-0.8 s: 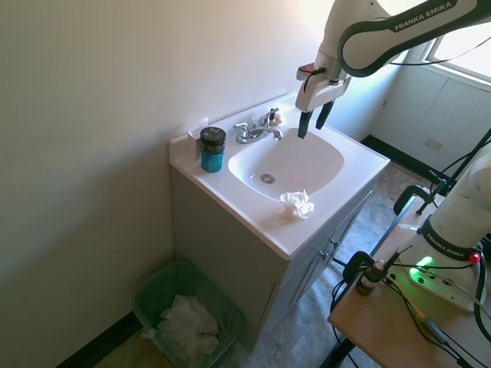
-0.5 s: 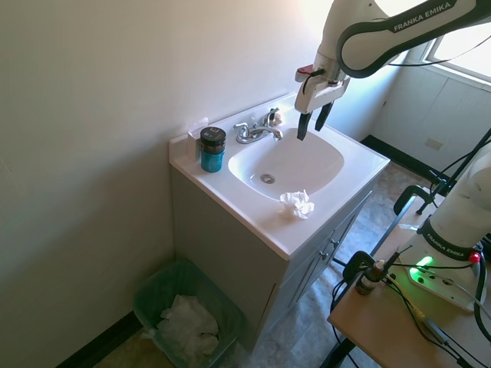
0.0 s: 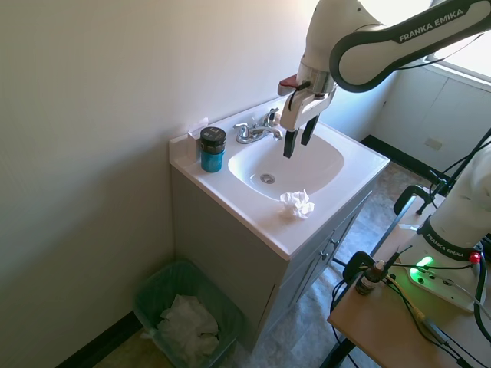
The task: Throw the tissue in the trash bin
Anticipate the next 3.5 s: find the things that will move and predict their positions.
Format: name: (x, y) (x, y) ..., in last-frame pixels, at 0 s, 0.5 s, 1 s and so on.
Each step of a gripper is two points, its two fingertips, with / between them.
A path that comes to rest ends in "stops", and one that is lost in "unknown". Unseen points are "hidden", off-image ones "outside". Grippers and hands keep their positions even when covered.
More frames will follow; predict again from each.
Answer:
crumpled white tissue: (296, 205) (296, 205) (296, 205) (297, 205) (295, 205) (273, 201) (226, 202) (196, 215)
gripper: (304, 145)/(289, 157) (310, 173)/(294, 186) (311, 192)/(296, 207) (304, 198)/(290, 211) (298, 200)/(291, 207) (275, 196)/(273, 197) (214, 201)/(214, 201) (196, 213)/(195, 214)

